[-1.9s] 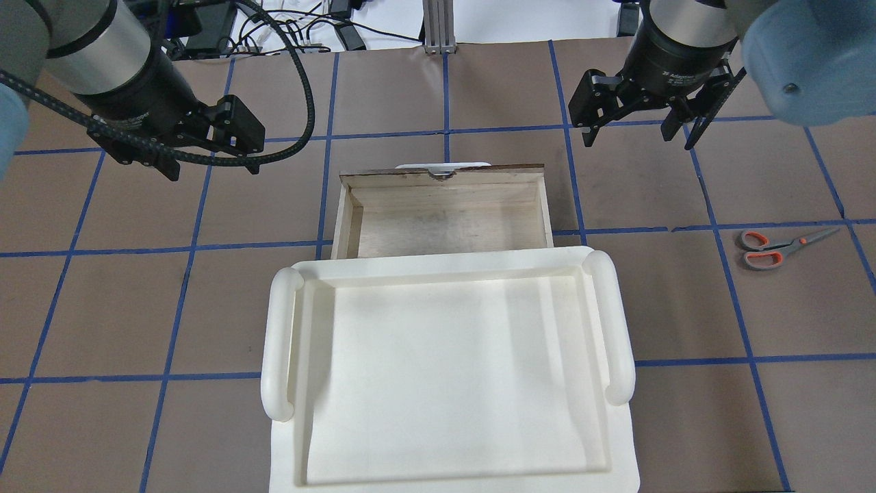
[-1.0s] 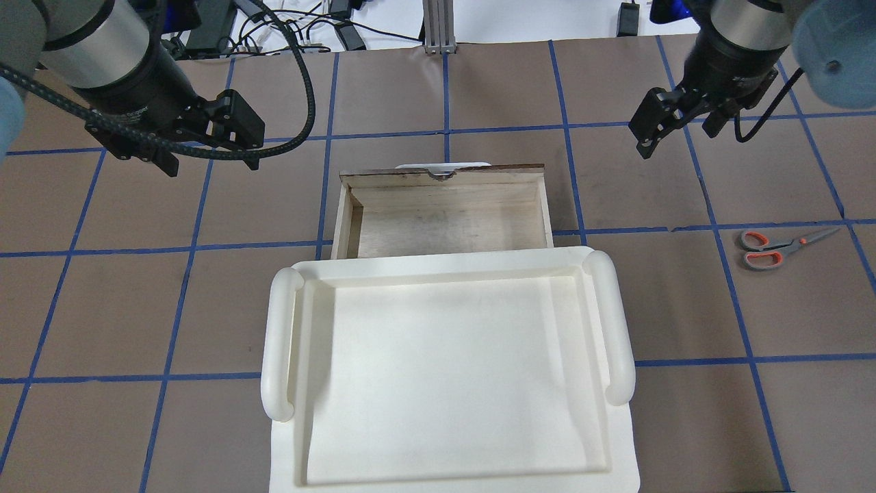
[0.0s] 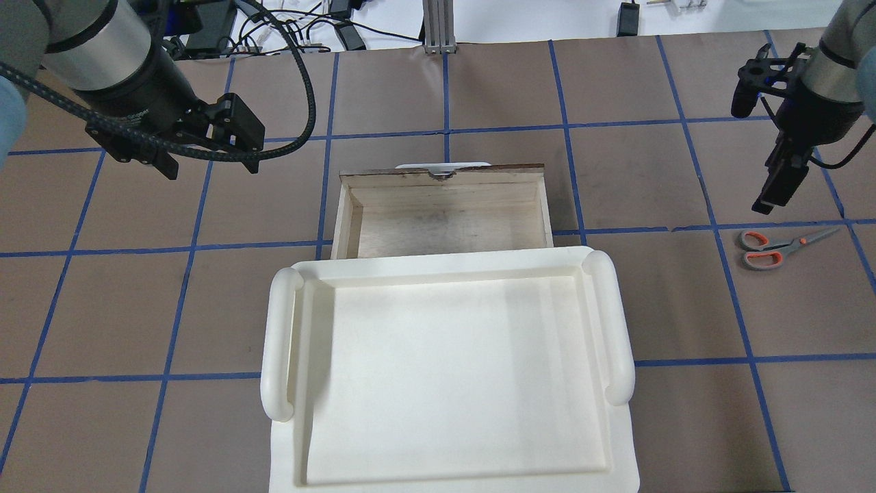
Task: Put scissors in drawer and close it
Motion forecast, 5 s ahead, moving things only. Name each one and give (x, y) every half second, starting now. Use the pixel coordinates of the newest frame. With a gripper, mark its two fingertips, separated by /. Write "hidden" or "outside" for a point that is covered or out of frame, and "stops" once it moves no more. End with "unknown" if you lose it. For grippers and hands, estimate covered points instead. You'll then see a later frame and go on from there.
robot's right gripper: (760, 209)/(773, 168) (789, 218)/(785, 173) (821, 258)/(799, 213) (834, 260)/(807, 217) (831, 268)/(796, 228) (823, 267)/(794, 225) (816, 261)/(791, 218) (810, 263)/(785, 220) (805, 265)/(784, 222) stops

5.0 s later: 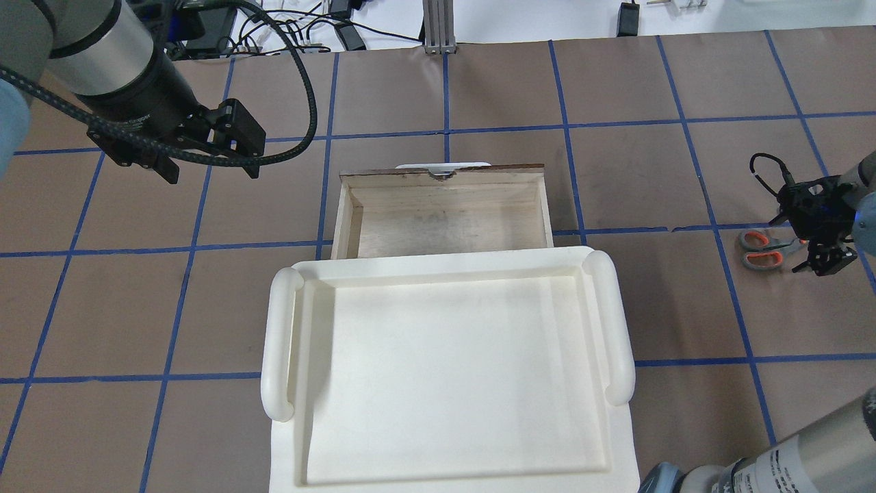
orange and grey scissors: (784, 248) (784, 248) (784, 248) (784, 248) (786, 250) (789, 248) (792, 235) (794, 214) (791, 193) (772, 173) (740, 155)
robot's right gripper: (799, 267)/(778, 223) (799, 269)/(779, 227) (799, 267)/(780, 228) (798, 267)/(779, 230) (798, 263)/(784, 235) (796, 256)/(787, 240) (807, 239)/(799, 224) (811, 223)/(805, 207) (798, 202)/(795, 186) (774, 179)/(774, 161) (747, 167)/(750, 149)

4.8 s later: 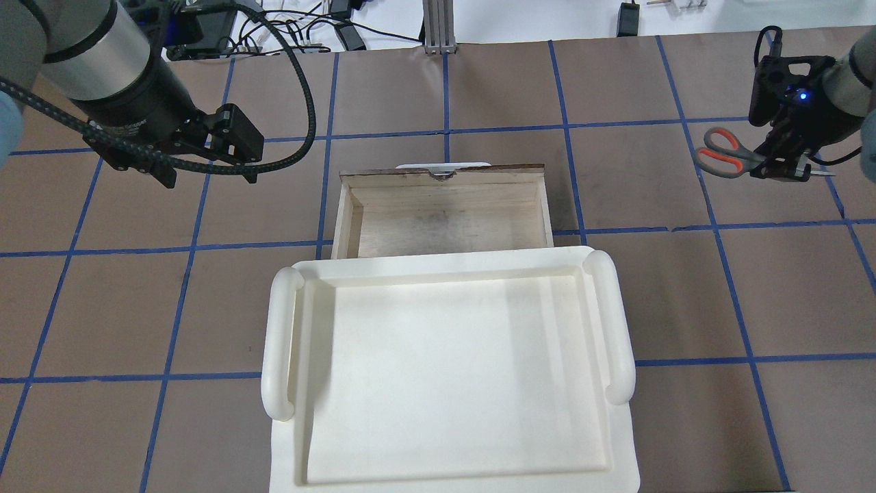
orange and grey scissors: (760, 159) (696, 145) (633, 134) (570, 146) (526, 157) (511, 165) (501, 170) (494, 174) (471, 186) (456, 198) (448, 209)
robot's right gripper: (758, 173)/(760, 155) (700, 151)/(706, 133) (626, 150)/(633, 132) (550, 160)/(558, 142) (520, 174)/(528, 156) (509, 180)/(517, 162) (498, 185)/(507, 167) (492, 188)/(501, 171) (473, 198)/(481, 180) (454, 211)/(460, 193) (451, 219)/(455, 201)

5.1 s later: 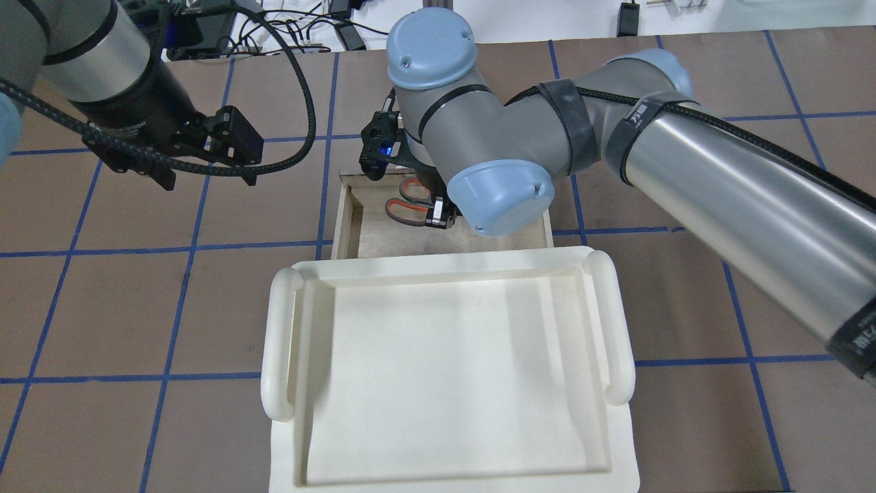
orange and grey scissors: (446, 211) (440, 217) (435, 225) (434, 231) stops
robot's left gripper: (177, 185)/(252, 180) (177, 185)/(252, 180) (177, 185)/(252, 180) (176, 184)/(250, 179) (175, 183)/(249, 178) (177, 183)/(251, 177) (178, 181)/(251, 179) (176, 177)/(249, 174) (195, 155)/(266, 151) (291, 129)/(351, 124) (365, 135)/(418, 123)
robot's right gripper: (449, 221)/(453, 203) (441, 228)/(445, 211) (438, 234)/(441, 217) (435, 243)/(438, 225) (435, 246)/(437, 228) (435, 248)/(438, 231) (431, 253)/(437, 216) (446, 225)/(463, 172) (515, 191)/(559, 145) (598, 159)/(666, 137) (625, 146)/(700, 143)

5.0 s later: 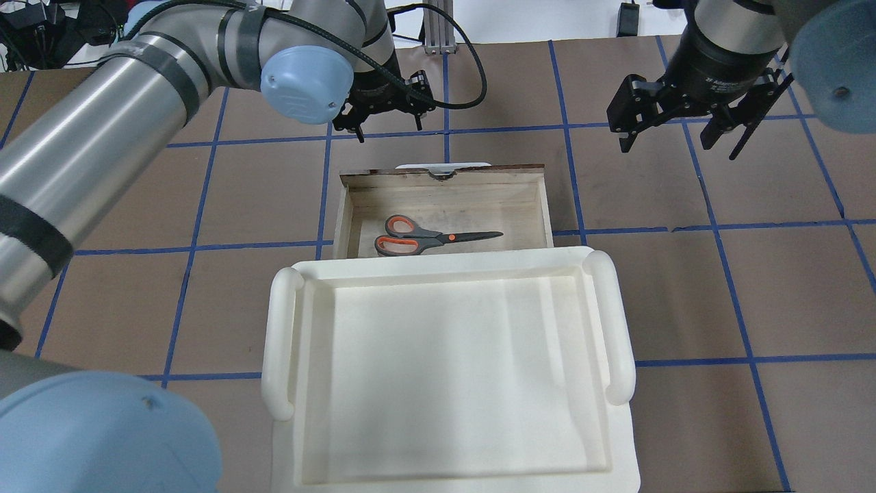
wooden drawer with white handle: (443, 219) (443, 219) (443, 219) (443, 219) (441, 227) (439, 239) (438, 260) (438, 287) (440, 306) hidden hidden
robot's left gripper: (363, 135)/(416, 123) (409, 140)/(458, 129) (420, 146)/(468, 139) (417, 162)/(464, 159) (411, 174)/(460, 172) (416, 184)/(467, 177) (413, 210)/(465, 202) (412, 240)/(465, 231) (406, 262)/(460, 253) (405, 282)/(459, 273) (413, 289)/(468, 282)

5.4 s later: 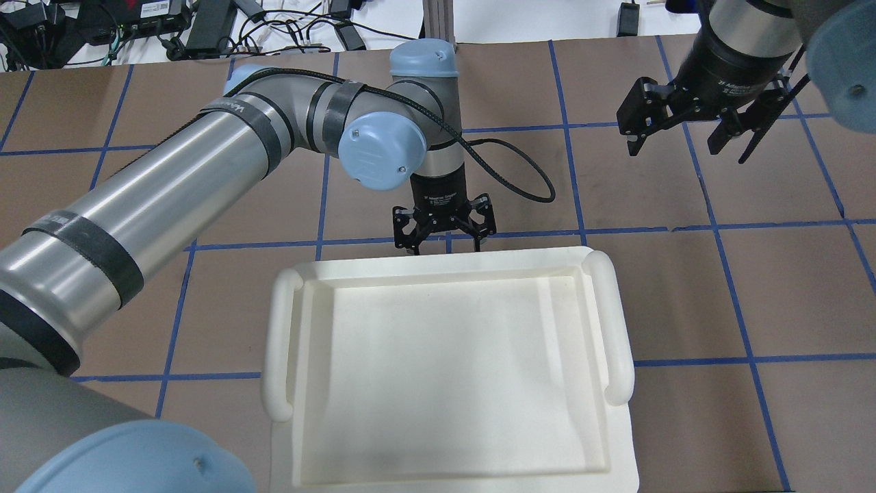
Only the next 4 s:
robot's left gripper: (422, 262)/(475, 253) (410, 202)/(467, 197) (350, 158)/(418, 157) (280, 159)/(355, 155) (239, 153)/(315, 149) (206, 150)/(284, 145) (156, 146)/(236, 139) (157, 135)/(235, 127) (167, 129)/(242, 120)

